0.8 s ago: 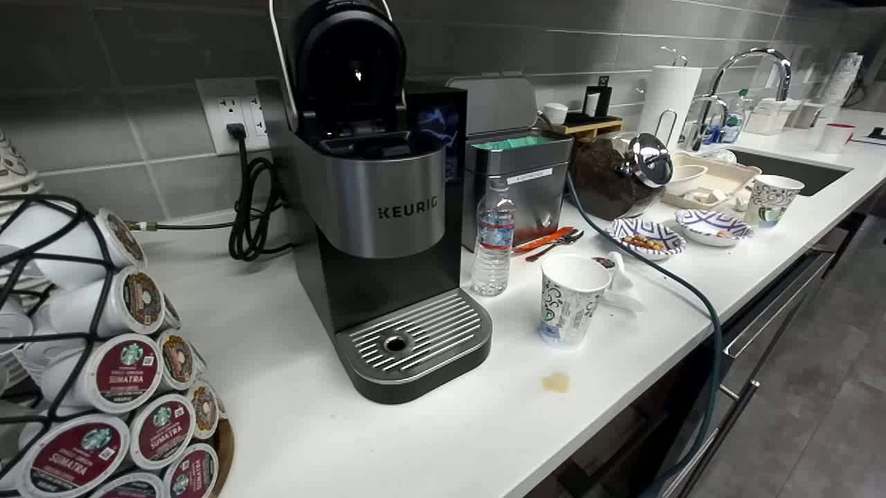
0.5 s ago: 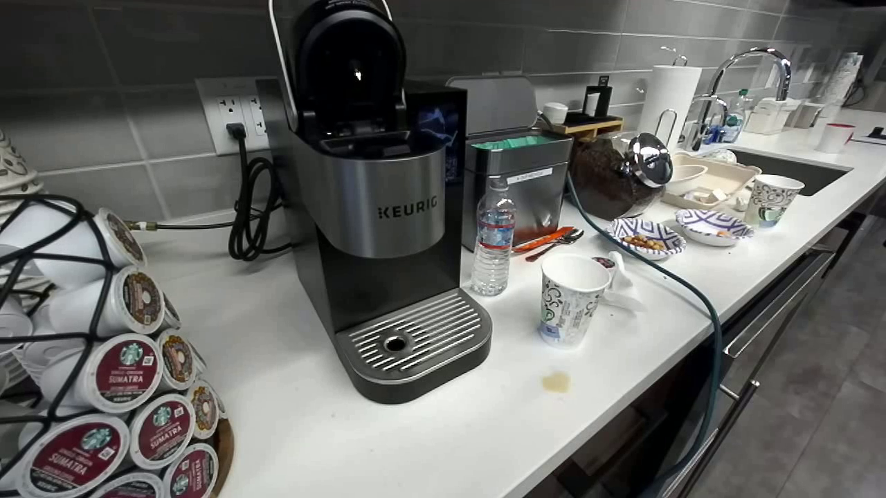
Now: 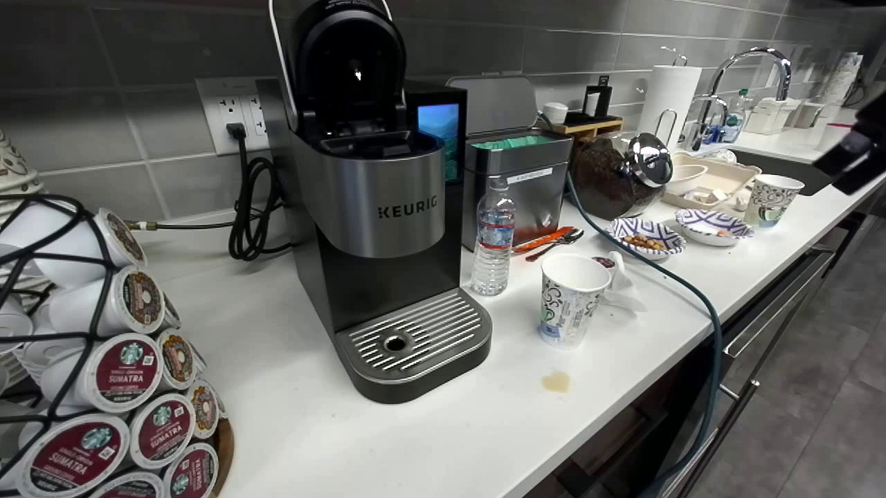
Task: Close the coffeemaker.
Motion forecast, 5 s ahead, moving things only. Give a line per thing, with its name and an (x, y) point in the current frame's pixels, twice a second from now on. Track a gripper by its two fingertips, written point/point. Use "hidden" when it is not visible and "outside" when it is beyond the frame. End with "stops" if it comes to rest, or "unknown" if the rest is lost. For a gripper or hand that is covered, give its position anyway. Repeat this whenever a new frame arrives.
black robot gripper: (840, 188)/(814, 165) (687, 75)/(676, 39) (602, 16)/(596, 2) outside outside outside (480, 6)/(485, 0) (434, 15)/(440, 7) (387, 25)/(394, 13) (360, 24)/(367, 13) (363, 15)/(371, 7)

